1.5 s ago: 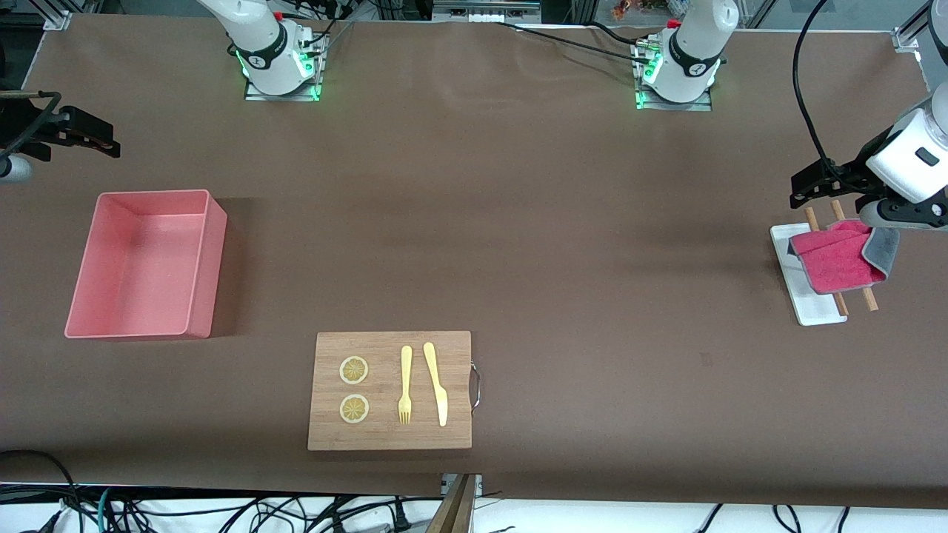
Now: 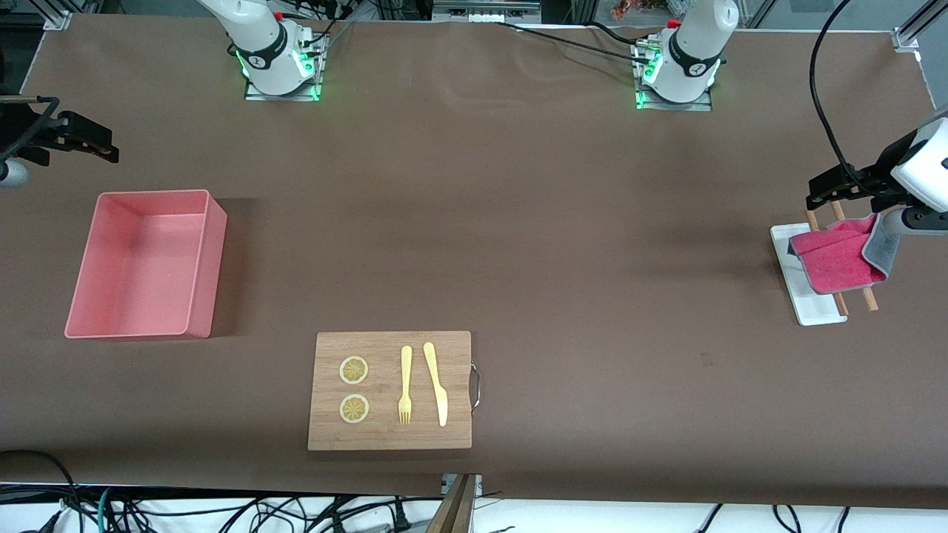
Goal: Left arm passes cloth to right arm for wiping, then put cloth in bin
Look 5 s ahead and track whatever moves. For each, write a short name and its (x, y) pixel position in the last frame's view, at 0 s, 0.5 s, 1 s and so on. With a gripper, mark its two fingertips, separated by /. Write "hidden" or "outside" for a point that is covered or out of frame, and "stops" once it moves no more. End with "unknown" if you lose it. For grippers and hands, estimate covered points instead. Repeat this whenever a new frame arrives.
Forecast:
robot's left gripper: (811, 204)/(871, 205) (814, 200)/(872, 200) (855, 234)/(911, 228) (866, 253)/(921, 250) (872, 259)/(926, 257) (870, 263)/(924, 261) (863, 258)/(916, 256) (858, 259)/(911, 258) (862, 255)/(915, 254) (861, 255)/(913, 254) (873, 253)/(895, 254)
robot's right gripper: (51, 160)/(114, 158) (52, 166)/(115, 163) (65, 169)/(128, 164) (81, 180)/(140, 175) (94, 187)/(152, 183) (96, 187)/(153, 183) (109, 188)/(165, 181) (127, 185)/(183, 182) (152, 179)/(206, 183) (169, 173)/(221, 183) (173, 172)/(224, 183)

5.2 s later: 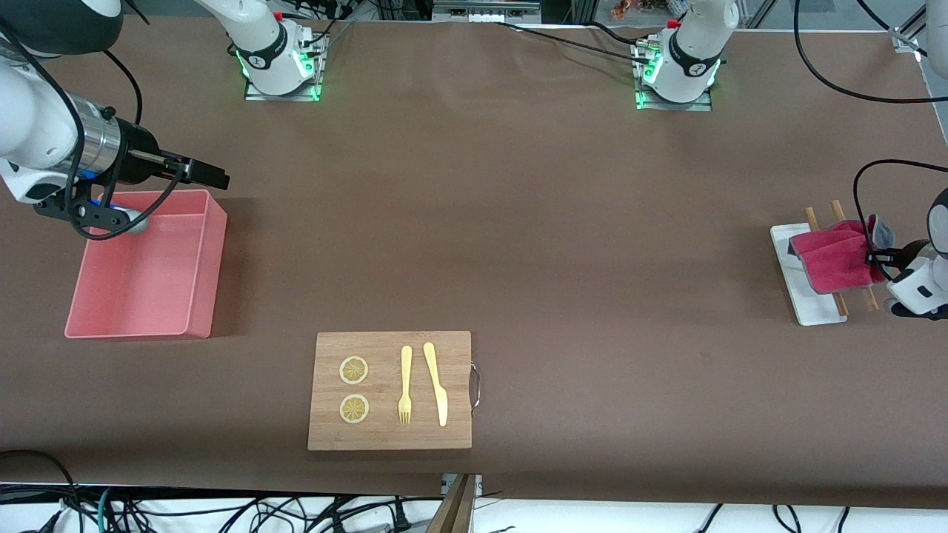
pink and grey cloth: (844, 256) (844, 256) (836, 269) (750, 285) (580, 265) (516, 258) (454, 235) (436, 227) stops
robot's left gripper: (874, 253)/(892, 254) (883, 257)/(884, 257) (885, 258)/(886, 258) (792, 259)/(793, 259) (606, 227)/(607, 227) (523, 220)/(524, 220) (455, 197)/(456, 197) (420, 181)/(421, 181) (414, 181)/(415, 181) stops
robot's right gripper: (173, 172)/(224, 183) (173, 172)/(224, 183) (175, 172)/(225, 183) (192, 176)/(238, 194) (267, 212)/(306, 235) (310, 233)/(342, 262) (379, 254)/(404, 288) (387, 249)/(412, 284) (373, 225)/(401, 259) (375, 219)/(405, 252) (371, 206)/(402, 239)

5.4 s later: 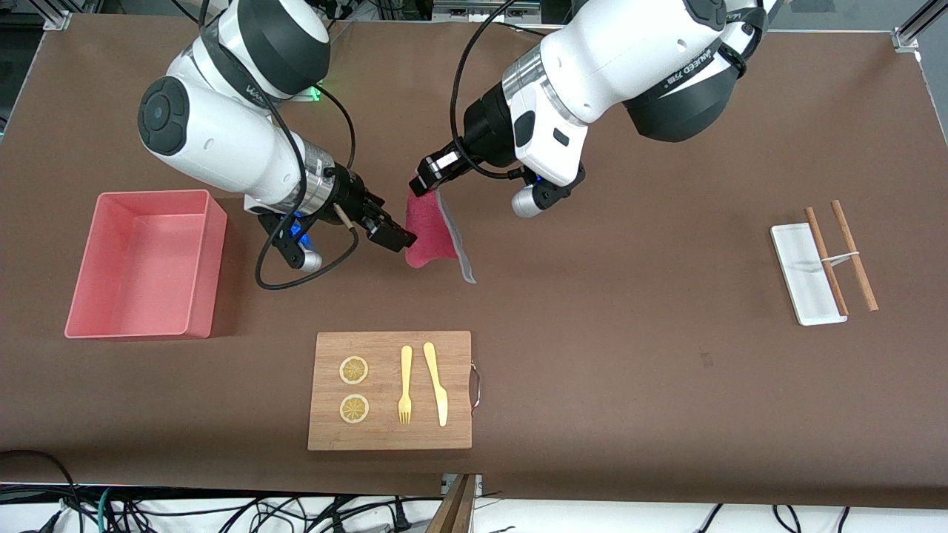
pink and grey cloth: (434, 234) (434, 234) (434, 235) (433, 237) (428, 251) (431, 256) (436, 257) (408, 264) (343, 274) (316, 276) (351, 265)
robot's left gripper: (413, 188)/(414, 187) (414, 189)/(414, 189) (413, 190)/(415, 189) (413, 194)/(419, 190) (489, 241)/(515, 213) (633, 236)/(665, 202) (726, 227)/(771, 204) (715, 189)/(765, 172) (721, 193)/(772, 177) (754, 193)/(808, 182) (766, 190)/(823, 181)
robot's right gripper: (382, 208)/(412, 241) (401, 215)/(427, 251) (417, 231)/(426, 244) (420, 237)/(420, 238) (418, 237)/(419, 238) (433, 237)/(434, 237) (431, 249)/(432, 249) (387, 268)/(388, 268) (314, 275)/(315, 275) (255, 264)/(256, 264) (281, 255)/(282, 255)

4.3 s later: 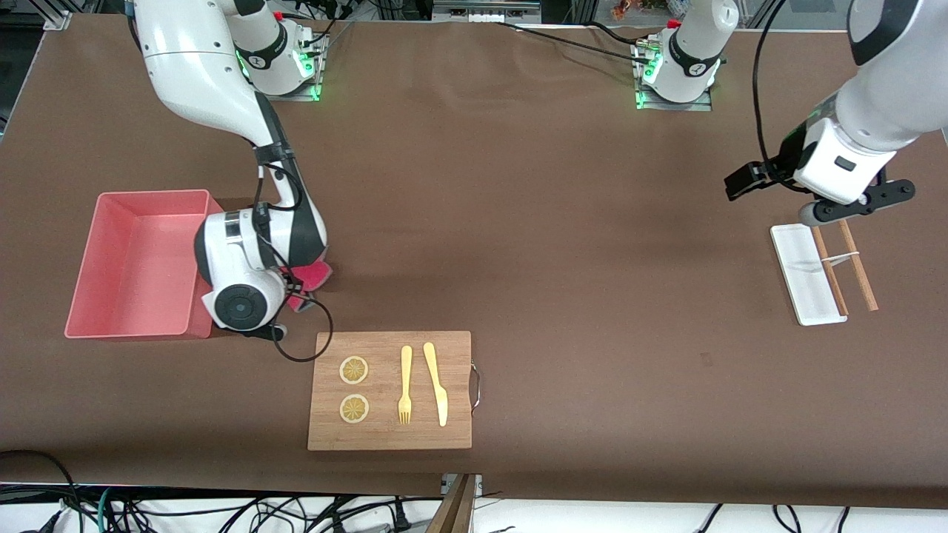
pink and grey cloth: (301, 280) (336, 270) (371, 259) (407, 249) (419, 252) (426, 255) (361, 259) (299, 260) (219, 224) (136, 200) (120, 231)
robot's left gripper: (733, 194)/(785, 181) (761, 190)/(816, 180) (778, 189)/(837, 182) (783, 197)/(841, 190) (784, 217)/(842, 210) stops
robot's right gripper: (270, 272)/(271, 273) (259, 255)/(260, 255) (326, 257)/(327, 258) (405, 256)/(406, 257) (445, 252)/(446, 252) (401, 258)/(402, 259) (333, 261)/(333, 262) (272, 262)/(273, 263) (199, 212)/(200, 212) (104, 191)/(105, 191) (97, 230)/(98, 230)

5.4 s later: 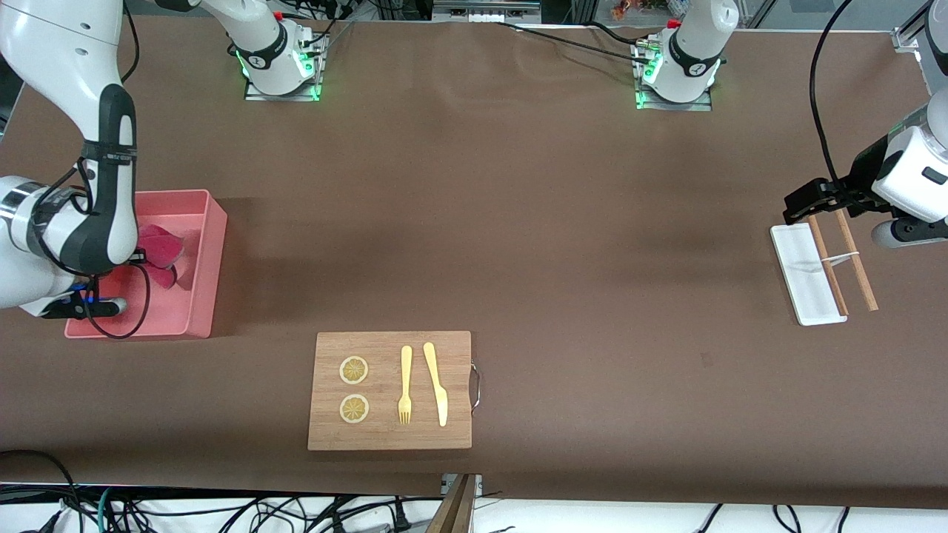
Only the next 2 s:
pink and grey cloth: (156, 253) (173, 263) stops
robot's right gripper: (134, 250)/(135, 250) (129, 257)/(154, 256) (91, 228)/(140, 224) (50, 179)/(108, 172) (63, 136)/(126, 134)

